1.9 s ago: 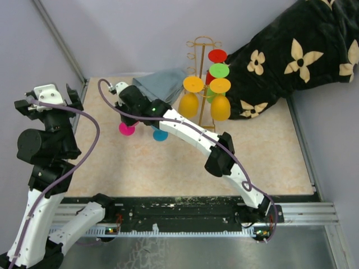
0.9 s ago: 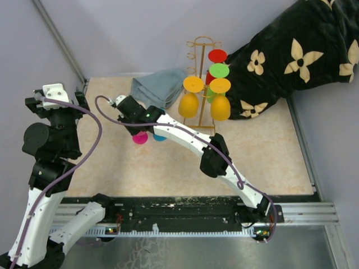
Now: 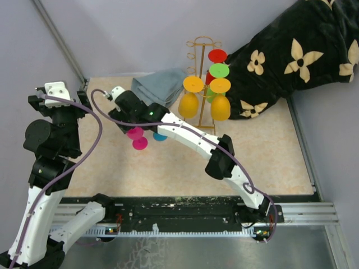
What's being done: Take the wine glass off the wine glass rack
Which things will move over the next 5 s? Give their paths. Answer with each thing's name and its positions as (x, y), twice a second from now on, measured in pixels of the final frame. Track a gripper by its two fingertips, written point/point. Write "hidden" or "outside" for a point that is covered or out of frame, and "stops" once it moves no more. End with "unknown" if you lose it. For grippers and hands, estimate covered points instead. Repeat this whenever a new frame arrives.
robot's left gripper: (53, 90)/(81, 86) (51, 79)/(81, 75) (141, 75)/(157, 74) (172, 82)/(179, 75) (177, 87)/(183, 80) (181, 88)/(185, 82) (182, 85)/(185, 81) (183, 84)/(185, 81) (184, 83)/(185, 81) (185, 82)/(185, 82) (185, 80)/(185, 80)
robot's right gripper: (121, 126)/(132, 116) (140, 88)/(156, 79) (239, 60)/(264, 62) (256, 86)/(280, 89) (257, 89)/(280, 93) (255, 89)/(278, 92) (254, 90)/(276, 92) (251, 90)/(276, 93) (246, 90)/(271, 92) (242, 90)/(267, 92) (242, 91)/(266, 93)

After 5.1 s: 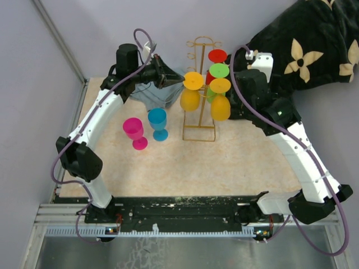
orange wine glass: (191, 93) (190, 94) (186, 94) (181, 94) (176, 90) (157, 75) (160, 85) (173, 105) (183, 114) (190, 124) (194, 125)
robot's left gripper: (184, 79)/(184, 79) (182, 78)/(182, 78) (178, 77)/(178, 77) (173, 76)/(173, 76) (167, 74)/(167, 74) (149, 62)/(149, 62) (149, 84)/(149, 84) (167, 119)/(167, 119) (171, 137)/(171, 137) (173, 148)/(173, 148) (178, 149)/(178, 149)
robot's right gripper: (242, 91)/(266, 93) (239, 92)/(263, 93) (235, 92)/(260, 92) (234, 92)/(259, 92) (232, 88)/(258, 88) (219, 65)/(245, 64) (204, 66)/(229, 64) (204, 70)/(227, 68) (200, 79)/(223, 75) (196, 93)/(216, 89) (195, 111)/(211, 107)

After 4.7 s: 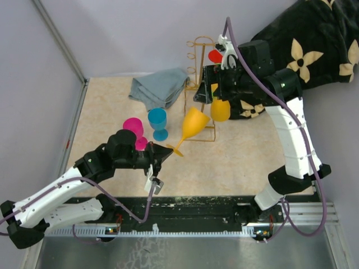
orange wine glass: (192, 127) (196, 123) (200, 120) (208, 95) (199, 71) (168, 87) (155, 121) (154, 134) (159, 136) (159, 139) (158, 140)
robot's left gripper: (173, 152)/(173, 152) (180, 148)/(180, 148) (182, 146)/(182, 146) (171, 86)/(179, 104) (109, 72)/(129, 82) (72, 97)/(91, 94) (77, 99)/(97, 94) (79, 97)/(99, 91) (81, 95)/(100, 90) stops
robot's right gripper: (195, 98)/(214, 94) (194, 114)/(210, 110) (197, 118)/(198, 118) (204, 87)/(204, 87) (206, 63)/(207, 62) (160, 83)/(161, 82) (144, 125)/(144, 124) (146, 137)/(147, 137) (152, 139)/(153, 139) (151, 143)/(151, 142) (143, 138)/(151, 132)

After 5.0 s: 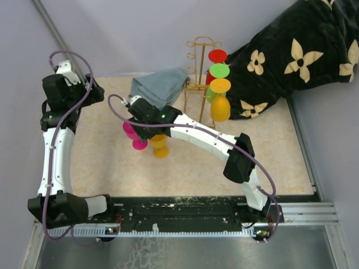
robot's left gripper: (83, 95)/(103, 89) (88, 81)/(106, 76) (123, 78)/(135, 75) (128, 81)/(140, 78) (128, 82)/(140, 79) (130, 83)/(142, 80) (131, 83)/(143, 81) (132, 83)/(144, 81) stops
robot's right gripper: (142, 137)/(150, 131) (161, 104)/(175, 99) (235, 75)/(251, 80) (232, 85)/(239, 94) (231, 84)/(235, 93) (228, 83)/(231, 91) (226, 85)/(227, 89) (226, 87)/(227, 87) (226, 87)/(226, 87) (227, 84)/(227, 84) (228, 82)/(229, 82)

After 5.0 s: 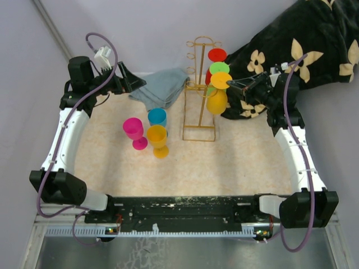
orange wine glass: (218, 95) (222, 96) (225, 96) (227, 96) (226, 95) (225, 96) (225, 98) (226, 98) (245, 90) (261, 45) (227, 33)
robot's left gripper: (134, 84)/(146, 82) (134, 84)/(146, 82) (134, 84)/(146, 82) (135, 84)/(147, 82) (135, 84)/(147, 83) (135, 84)/(147, 83) (135, 84)/(147, 83) (135, 84)/(147, 83) (135, 84)/(147, 83) (131, 79)/(142, 76) (131, 73)/(136, 68)
robot's right gripper: (228, 82)/(229, 82) (230, 83)/(231, 83) (234, 84)/(235, 84) (236, 84)/(236, 84) (236, 83)/(236, 83) (235, 85)/(235, 86) (235, 86)/(235, 87) (236, 86)/(236, 86) (248, 86)/(248, 86) (278, 43)/(278, 43) (232, 26)/(232, 26)

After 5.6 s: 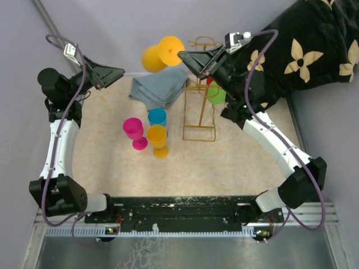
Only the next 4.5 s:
orange wine glass: (161, 55) (153, 58) (147, 60) (141, 63) (134, 64) (116, 63) (104, 78) (124, 94) (127, 108) (135, 111)
robot's left gripper: (123, 73)/(124, 70) (123, 71)/(121, 70) (133, 67)/(128, 65) (133, 66)/(129, 66) (128, 69)/(128, 69) (109, 55)/(109, 55) (105, 81)/(105, 81) (129, 95)/(129, 95) (135, 110)/(135, 110) (142, 112)/(142, 112)
robot's right gripper: (179, 52)/(179, 52) (170, 57)/(170, 57) (167, 58)/(167, 58) (166, 59)/(166, 59) (169, 58)/(169, 59) (182, 56)/(174, 59) (200, 53)/(213, 57) (210, 69)/(227, 75) (219, 73)/(236, 79) (220, 76)/(237, 83)

